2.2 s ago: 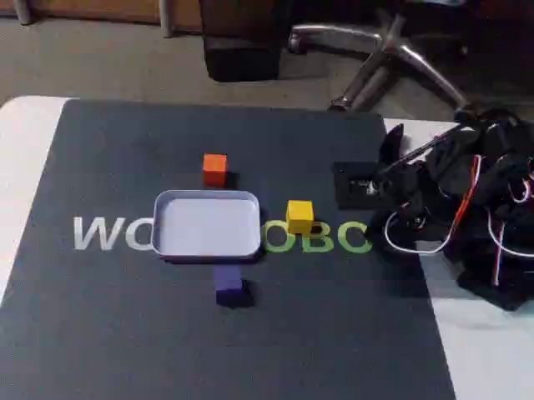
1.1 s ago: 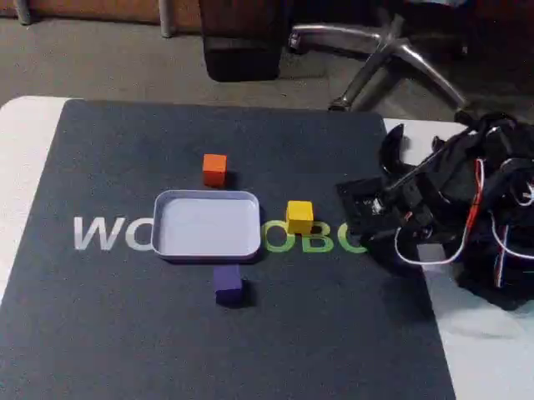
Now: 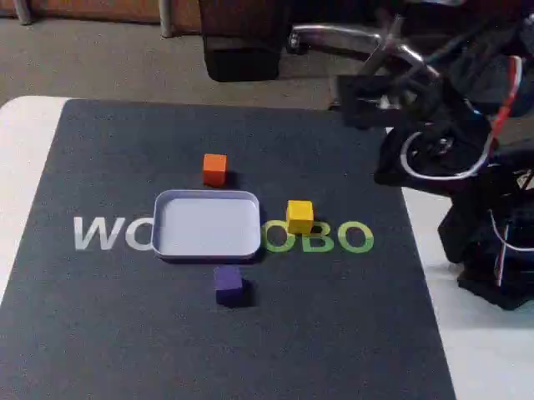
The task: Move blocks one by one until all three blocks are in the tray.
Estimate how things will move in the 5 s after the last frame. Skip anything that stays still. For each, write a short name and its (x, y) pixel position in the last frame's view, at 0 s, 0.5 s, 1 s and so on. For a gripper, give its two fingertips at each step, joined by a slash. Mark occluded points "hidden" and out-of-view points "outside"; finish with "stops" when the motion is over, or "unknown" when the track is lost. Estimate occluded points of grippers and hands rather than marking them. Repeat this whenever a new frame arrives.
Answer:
yellow block: (300, 217) (300, 217) (300, 217) (300, 217) (300, 217) (300, 217) (300, 217) (299, 217) (297, 214) (256, 209) (220, 213)
gripper: (381, 184)/(381, 185) (325, 200)/(327, 219) (315, 183)/(318, 211) (295, 183)/(301, 216) (296, 190)/(308, 227) (309, 197)/(323, 233) (305, 201)/(318, 238) (291, 207)/(301, 243) (290, 207)/(296, 226) (253, 198)/(253, 216) (216, 194)/(213, 214)

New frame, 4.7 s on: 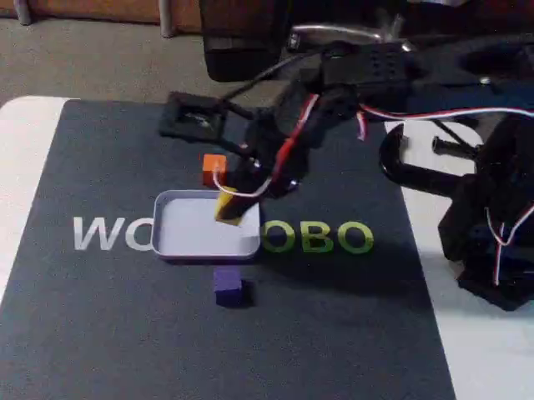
yellow block: (231, 208) (213, 217) stops
purple block: (228, 285) (228, 285) (228, 285) (228, 285) (228, 285) (228, 285) (228, 285) (228, 285) (223, 278) (197, 242) (178, 216)
gripper: (226, 197)/(224, 215) (217, 192)/(212, 220) (212, 221)/(220, 258) (234, 238)/(248, 274) (237, 247)/(255, 283) (236, 258)/(254, 293) (234, 272)/(250, 302) (226, 279)/(240, 307) (209, 286)/(219, 306) (194, 263)/(197, 284) (164, 208)/(158, 226)

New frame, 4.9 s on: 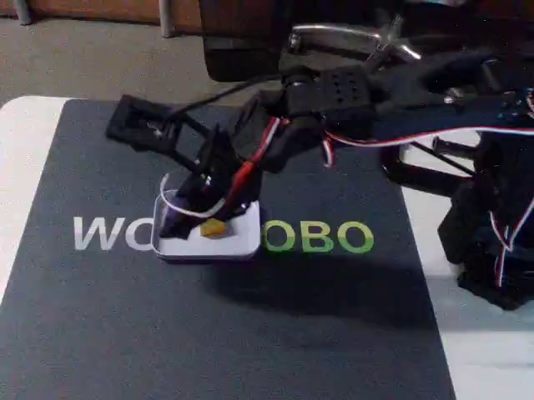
purple block: (177, 214) (181, 222) (185, 228) stops
gripper: (169, 217)/(165, 235) (157, 194)/(150, 210) (159, 192)/(149, 215) (181, 164)/(169, 187) (201, 127)/(191, 150) (210, 123)/(204, 147) (219, 141)/(217, 167) (209, 152)/(208, 179) (210, 141)/(208, 168) (212, 153)/(211, 179) (210, 160)/(209, 185)

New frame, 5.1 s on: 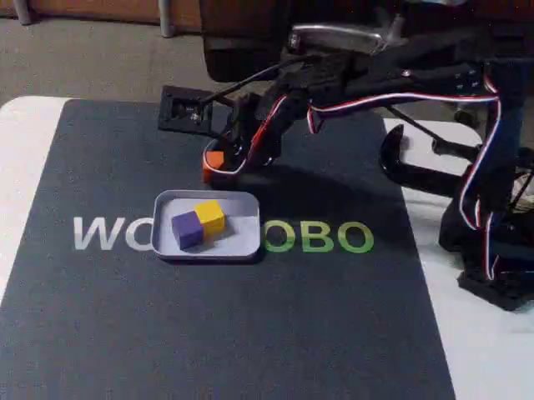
orange block: (214, 168) (206, 160) (197, 152) (201, 166) (196, 185) (181, 204) (178, 208) stops
gripper: (209, 161)/(208, 183) (209, 163)/(208, 179) (187, 145)/(182, 162) (202, 162)/(200, 180) (192, 175)/(192, 197) (194, 173)/(193, 221) (205, 172)/(204, 223) (267, 185)/(273, 231) (325, 220)/(325, 220) (367, 246)/(367, 246) (369, 239)/(369, 239)

